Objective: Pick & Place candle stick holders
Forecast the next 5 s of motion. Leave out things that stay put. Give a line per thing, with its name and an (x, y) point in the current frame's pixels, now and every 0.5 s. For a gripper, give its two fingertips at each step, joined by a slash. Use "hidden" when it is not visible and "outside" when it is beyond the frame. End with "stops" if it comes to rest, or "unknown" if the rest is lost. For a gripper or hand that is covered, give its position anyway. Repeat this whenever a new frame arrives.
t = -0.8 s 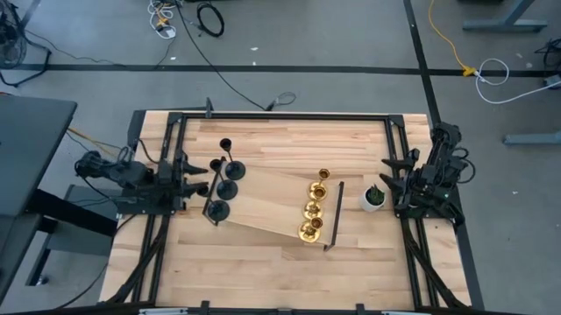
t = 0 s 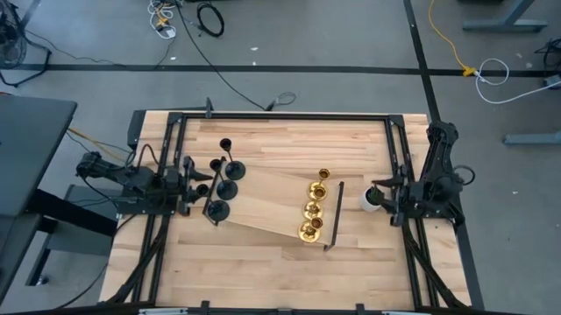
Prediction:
robot's right gripper: (370, 195)/(372, 182) (368, 197)/(368, 184) (360, 177)/(362, 169) (354, 182)/(354, 176) (348, 185)/(349, 181) stops

